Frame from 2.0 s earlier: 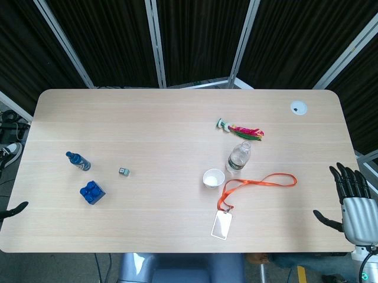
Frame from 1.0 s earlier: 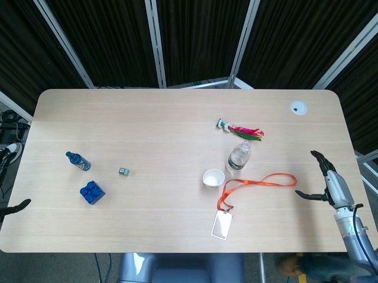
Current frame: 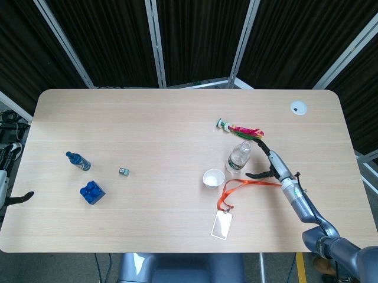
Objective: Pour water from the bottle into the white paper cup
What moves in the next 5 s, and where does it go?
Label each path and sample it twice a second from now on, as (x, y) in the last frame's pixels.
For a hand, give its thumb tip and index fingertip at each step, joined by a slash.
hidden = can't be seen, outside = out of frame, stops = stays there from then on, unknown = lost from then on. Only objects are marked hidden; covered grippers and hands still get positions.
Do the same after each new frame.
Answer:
clear plastic water bottle: (239, 157) (239, 157) (239, 157) (238, 157) (239, 157) (246, 153) (252, 159) (246, 168) (245, 168) (247, 166) (248, 165)
right robot hand: (247, 174)/(254, 139) (237, 170)/(243, 136) (231, 168)/(239, 135) (228, 167)/(234, 137) (229, 162)/(231, 144) (236, 158)/(238, 143) (247, 167)/(245, 149) (245, 178)/(238, 159) (245, 178)/(237, 160) (247, 177)/(239, 159) (249, 176)/(240, 157)

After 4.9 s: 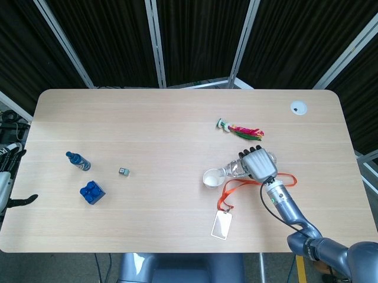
clear plastic water bottle: (248, 165) (249, 165) (249, 164) (250, 163) (252, 162) (253, 161) (253, 160) (253, 161) (252, 162) (250, 155) (252, 147)
right robot hand: (249, 176)/(240, 157) (249, 175)/(240, 157) (249, 174)/(241, 156) (250, 173)/(241, 155) (251, 172)/(242, 154) (252, 171)/(243, 152) (252, 170)/(244, 152) (253, 171)/(244, 152) (252, 172)/(244, 153) (247, 165)/(244, 146) (243, 153)/(246, 137)

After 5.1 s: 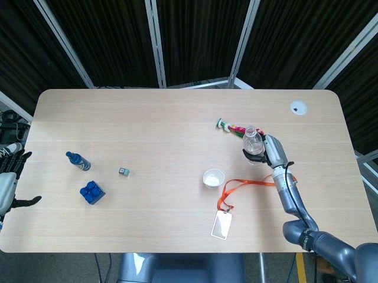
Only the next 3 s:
clear plastic water bottle: (253, 146) (250, 145) (249, 149) (250, 152) (254, 152) stops
right robot hand: (243, 150)/(246, 136) (240, 148)/(243, 137) (240, 152)/(243, 140) (241, 153)/(245, 141) (245, 154)/(249, 141) (245, 156)/(254, 135) (245, 157)/(263, 130)

